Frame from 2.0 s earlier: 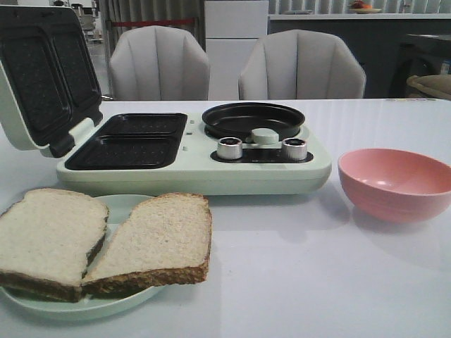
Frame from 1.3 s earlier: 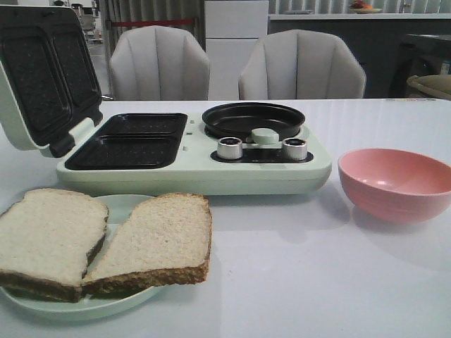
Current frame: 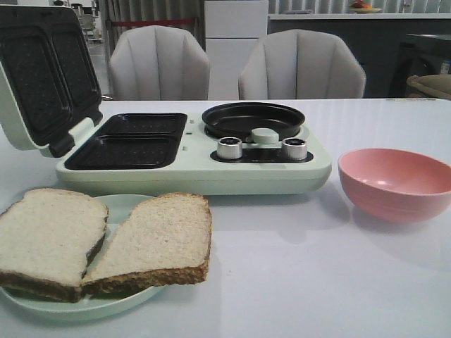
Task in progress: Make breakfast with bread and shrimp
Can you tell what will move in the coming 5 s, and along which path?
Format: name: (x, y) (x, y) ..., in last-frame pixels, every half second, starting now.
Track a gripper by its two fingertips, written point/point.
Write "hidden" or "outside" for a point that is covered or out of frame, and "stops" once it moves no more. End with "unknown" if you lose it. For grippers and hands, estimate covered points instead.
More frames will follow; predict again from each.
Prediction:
robot's left gripper: outside outside outside outside outside outside outside outside outside (5, 248)/outside outside

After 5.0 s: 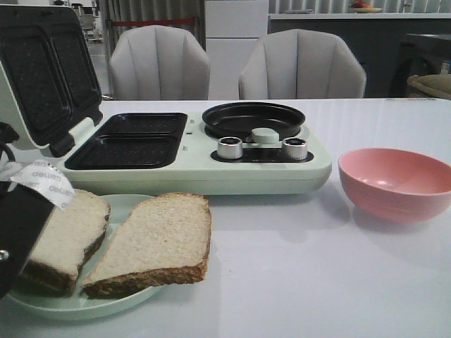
pale bread slice: (54, 237) (45, 187) (94, 70) (106, 51) (137, 68) (141, 96) (141, 120) (140, 118) (140, 120) stops
robot's left gripper: outside outside (52, 33)/(50, 55) (69, 18)/(69, 37) (117, 46)/(118, 60) (124, 84)/(124, 96) (123, 114)/(123, 126) (129, 106)/(131, 133) (119, 104)/(126, 132) (116, 102)/(125, 134) (104, 95)/(123, 125)

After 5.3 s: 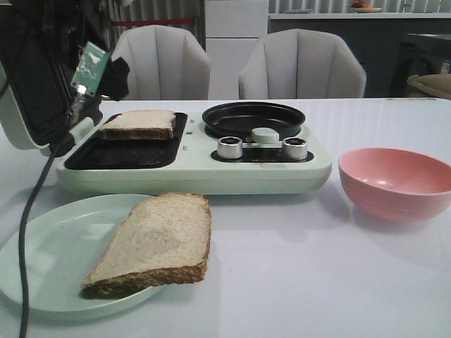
robot's left gripper: (92, 62)/(119, 89) outside outside stops
robot's right gripper: outside outside outside outside outside outside outside outside outside (438, 32)/outside (255, 147)/(305, 168)

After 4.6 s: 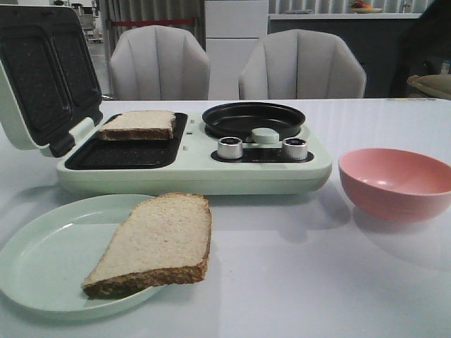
tan bread slice: (156, 244) (156, 244) (156, 238) (156, 231) (152, 208) (131, 120) (130, 127) (130, 134) stops
robot's right gripper: (407, 48)/outside (244, 157)/(293, 178) (186, 195)/(227, 220) (179, 215)/(201, 230) (179, 167)/(194, 177) (147, 70)/(161, 83) (142, 103)/(153, 113) (144, 100)/(174, 119) (139, 65)/(175, 80) (242, 4)/(284, 3) outside

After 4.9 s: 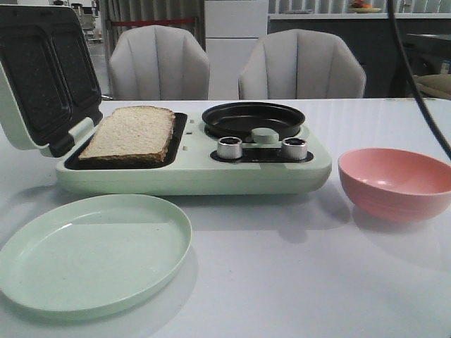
mint green sandwich maker lid: (44, 79) (44, 79) (44, 79) (44, 79) (44, 79) (44, 79) (47, 79) (65, 83) (84, 87) (101, 91) (110, 101)
robot's left gripper: outside outside outside outside outside outside outside outside (8, 33)/(20, 11) (114, 33)/(123, 19) (157, 83)/(167, 77)

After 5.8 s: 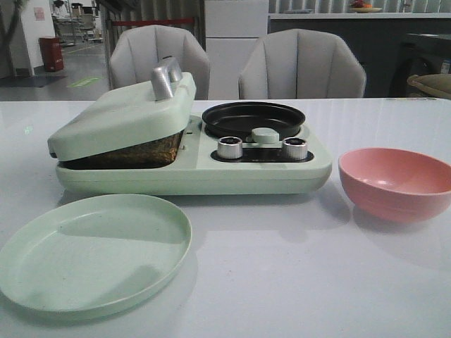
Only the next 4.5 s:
robot's right gripper: outside outside outside outside outside outside outside outside outside (425, 160)/outside

